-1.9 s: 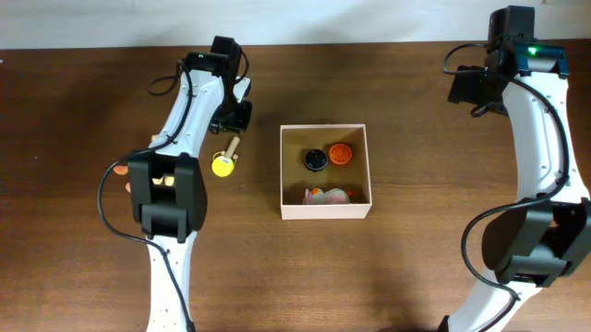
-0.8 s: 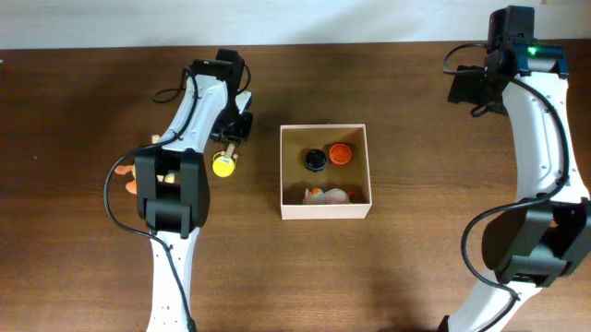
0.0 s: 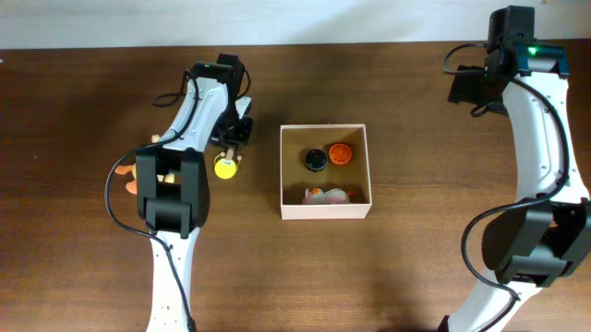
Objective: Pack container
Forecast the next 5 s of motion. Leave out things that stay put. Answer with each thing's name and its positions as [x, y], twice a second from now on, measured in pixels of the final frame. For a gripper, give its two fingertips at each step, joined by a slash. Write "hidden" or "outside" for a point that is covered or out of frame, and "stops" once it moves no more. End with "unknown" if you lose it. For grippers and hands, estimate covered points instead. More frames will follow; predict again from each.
yellow rattle drum with wooden handle: [227, 163] [224, 111] [257, 125] [289, 140] [306, 163] [306, 172] [302, 173] [298, 173] stops
robot's left gripper: [232, 149]/[235, 150] [230, 92]/[234, 92] [297, 104]/[302, 104] [302, 114]/[307, 115] [312, 143]/[317, 145] [313, 158]/[317, 159] [296, 149]/[301, 150] [288, 148]/[308, 151] [290, 130]/[311, 133] [243, 95]/[271, 96] [149, 93]/[186, 87]

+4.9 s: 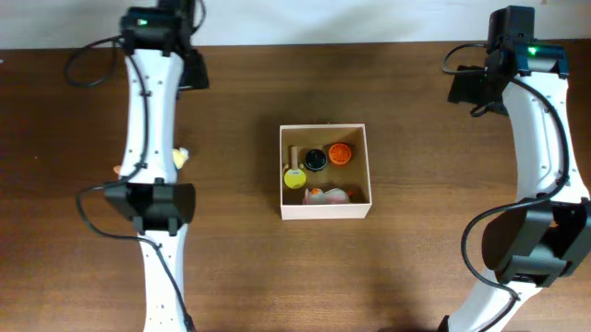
yellow plush duck with blue shirt: [154, 168] [154, 168] [156, 168] [159, 167] [165, 151] [202, 123] [277, 128] [314, 144] [316, 152] [323, 171] [326, 172]
robot's left gripper: [155, 91]/[193, 86] [159, 142]/[194, 140] [149, 142]/[182, 137] [168, 146]/[175, 145] [172, 140]/[172, 140] [196, 86]/[196, 86] [290, 100]/[290, 100] [341, 124]/[341, 124] [314, 138]/[314, 138] [329, 151]/[329, 151] [338, 158]/[338, 158]

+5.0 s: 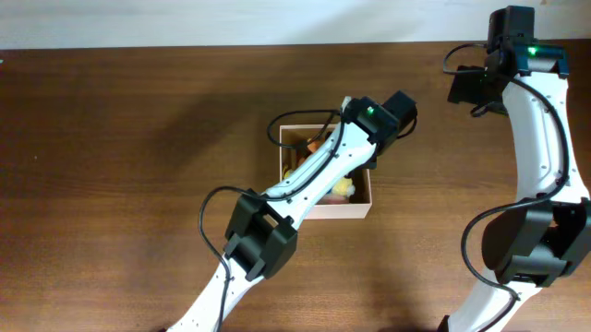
robot's left gripper: [338, 158]/[338, 158] [337, 148]/[337, 148] [330, 132]/[330, 132] [327, 139]/[328, 139] [309, 138]/[349, 140] [316, 109]/[359, 114] [244, 73]/[292, 72] [155, 73]/[201, 60] [146, 75]/[192, 61] [136, 71]/[183, 56] [26, 58]/[90, 18]

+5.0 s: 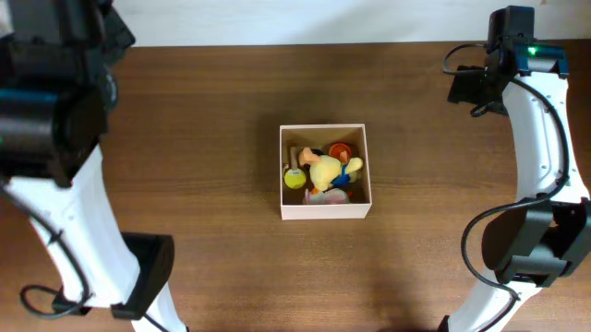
robot's left gripper: [26, 58]/[90, 18] [36, 20]/outside [56, 75]/[113, 38] [61, 147]/[111, 111] [95, 199]/[148, 178] [116, 211]/[166, 195] [125, 218]/[172, 203] [128, 223]/[174, 209] stops

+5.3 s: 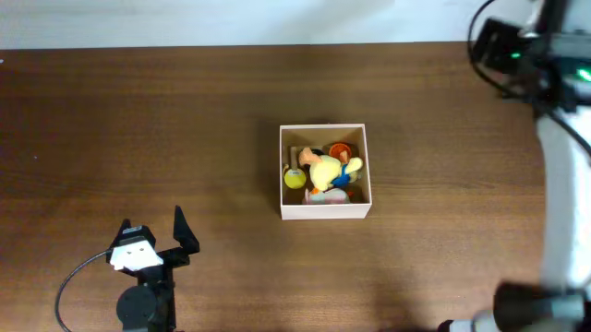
robot's right gripper: [485, 35]/[539, 51] [498, 63]/[566, 73] [461, 148]/[519, 154] [441, 195]/[492, 199] [430, 206]/[478, 210] [423, 207]/[471, 208] [423, 208]/[470, 208] [422, 208]/[470, 208] [410, 211]/[456, 206] stops

